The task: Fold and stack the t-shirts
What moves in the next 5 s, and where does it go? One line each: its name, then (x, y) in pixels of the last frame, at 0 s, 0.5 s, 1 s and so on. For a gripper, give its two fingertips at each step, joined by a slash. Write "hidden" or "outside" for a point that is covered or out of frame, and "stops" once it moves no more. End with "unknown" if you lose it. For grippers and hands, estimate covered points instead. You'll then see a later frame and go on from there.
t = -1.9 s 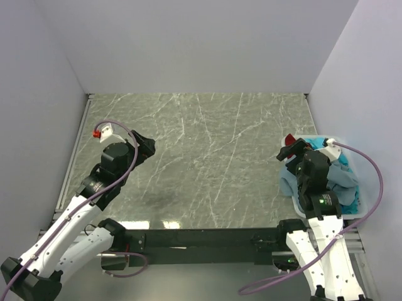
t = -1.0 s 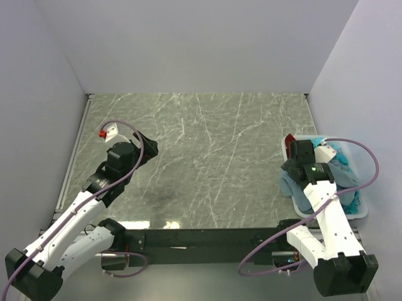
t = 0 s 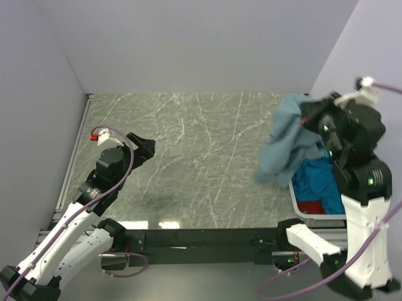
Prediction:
grey-blue t-shirt: (291, 141) (192, 127) (184, 160) (184, 161) (185, 161) (185, 161) (186, 159) (204, 123) (232, 167) (227, 181) (227, 181)
robot's left gripper: (136, 151)/(153, 141) (129, 153)/(145, 140) (138, 153)/(155, 141) (127, 161)/(143, 147) (141, 153)/(153, 145) (148, 154)/(148, 154) (140, 136)/(140, 136) (106, 90)/(112, 86) (121, 125)/(138, 116) (166, 166)/(182, 161) (193, 183)/(210, 181)
robot's right gripper: (301, 102)/(301, 102) (200, 94)/(200, 94) (223, 151)/(233, 151) (220, 165)/(234, 163) (210, 170)/(224, 168) (209, 164)/(216, 164) (213, 153)/(213, 153) (241, 104)/(241, 104) (233, 136)/(236, 136) (236, 163)/(256, 164) (247, 176)/(265, 182)

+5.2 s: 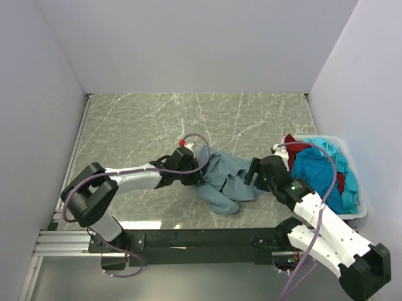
grey-blue t-shirt: (227, 181) (214, 176) (199, 175) (197, 149) (195, 125) (197, 155) (199, 175) stops
robot's left gripper: (203, 182)/(204, 182) (180, 172)/(180, 172) (167, 176)/(167, 176) (163, 148)/(163, 148) (137, 115)/(137, 115) (139, 119)/(159, 111) (145, 145)/(161, 135) (119, 188)/(132, 171) (122, 188)/(127, 180) (125, 181)/(125, 180) (127, 180)/(127, 180)
robot's right gripper: (246, 177)/(264, 182) (246, 180)/(264, 186) (235, 170)/(248, 173) (245, 134)/(245, 134) (295, 111)/(295, 111) (266, 107)/(267, 107) (247, 128)/(265, 134) (225, 190)/(244, 191) (225, 192)/(244, 192) (225, 193)/(243, 193) (216, 210)/(234, 205)

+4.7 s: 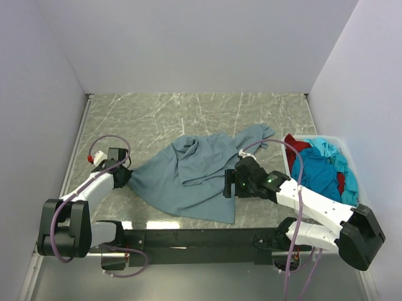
grey-blue t-shirt: (199, 175) (199, 175) (199, 175) (200, 152) (202, 117) (205, 117) (209, 115) (202, 86) (195, 59) (200, 105) (204, 142)
robot's left gripper: (126, 179)/(126, 179) (128, 179)/(128, 179) (128, 180)/(128, 180) (130, 165)/(130, 165) (117, 89)/(117, 89) (78, 45)/(78, 45) (85, 23)/(85, 23) (110, 2)/(110, 2) (106, 31)/(106, 30) (142, 162)/(142, 162) (136, 183)/(136, 183)
robot's right gripper: (224, 194)/(242, 193) (218, 215)/(235, 211) (225, 219)/(230, 217) (228, 181)/(228, 181) (254, 88)/(254, 88) (308, 57)/(308, 57) (320, 40)/(320, 40) (276, 19)/(276, 19) (281, 53)/(281, 53) (246, 166)/(246, 166) (251, 193)/(251, 193)

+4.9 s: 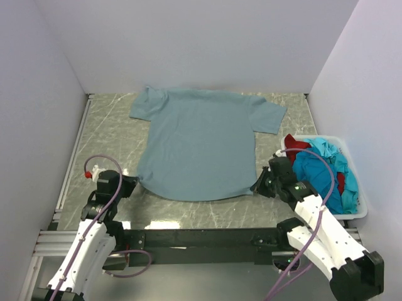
grey-blue t-shirt: (204, 141) (203, 147) (202, 150) (202, 150) (199, 151) (192, 153) (186, 154) (185, 154) (186, 152) (182, 156) (176, 161)
robot's left gripper: (137, 178)/(137, 178) (132, 192)/(132, 192) (122, 194)/(130, 174) (143, 173)/(154, 157) (147, 187)/(159, 172) (131, 175)/(141, 158) (115, 147)/(128, 132) (142, 162)/(155, 150) (139, 177)/(151, 162) (131, 152)/(141, 137) (126, 141)/(138, 127)
robot's right gripper: (251, 189)/(251, 189) (248, 211)/(248, 211) (243, 209)/(260, 217) (227, 146)/(246, 152) (221, 150)/(239, 152) (212, 183)/(230, 183) (165, 224)/(180, 212) (217, 136)/(236, 137) (236, 143)/(254, 147) (215, 184)/(234, 185) (178, 194)/(196, 187)

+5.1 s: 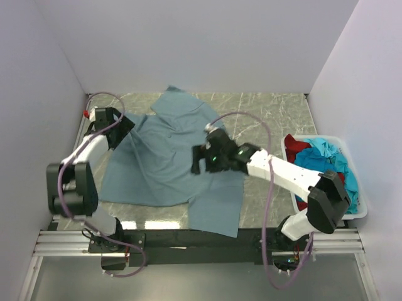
grey-blue t-shirt: (176, 161) (176, 161) (176, 161) (177, 160) (181, 158) (188, 156) (193, 155) stops
robot's left gripper: (120, 141)/(133, 126) (124, 172)/(136, 156) (120, 179)/(131, 161) (120, 182)/(129, 164) (126, 173)/(136, 156) (134, 169)/(146, 153) (117, 193)/(128, 174) (117, 184)/(123, 172) (121, 182)/(121, 181) stops
robot's right gripper: (191, 172)/(210, 170) (220, 145)/(238, 146) (224, 153)/(242, 153) (227, 152)/(239, 153) (239, 151)/(245, 153) (247, 150)/(263, 155) (237, 165)/(256, 169) (232, 185)/(251, 186) (233, 192)/(252, 192) (224, 230)/(239, 220) (229, 231)/(234, 228)

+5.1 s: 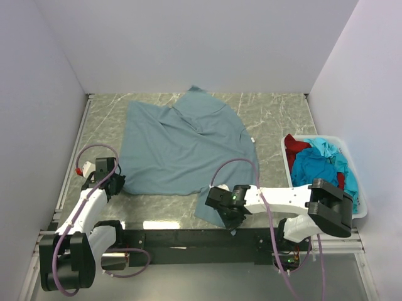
grey-blue t-shirt: (192, 156) (187, 139) (182, 122) (179, 118) (182, 138) (184, 158) (186, 172) (184, 170) (183, 171) (181, 175) (180, 179)
robot's left gripper: (121, 183)/(121, 183) (116, 152)/(116, 152) (87, 90)/(87, 90) (31, 73)/(31, 73) (46, 67)/(46, 67) (119, 107)/(120, 107) (132, 110)/(132, 110) (132, 107)/(132, 106) (128, 109)/(128, 109) (124, 115)/(125, 114) (122, 124)/(123, 124)
robot's right gripper: (231, 228)/(231, 228) (238, 154)/(238, 154) (283, 81)/(283, 81) (352, 73)/(352, 73) (358, 54)/(358, 54) (250, 81)/(250, 81) (232, 100)/(233, 100) (233, 103)/(233, 103) (240, 113)/(241, 113) (240, 132)/(241, 132) (241, 151)/(242, 151)

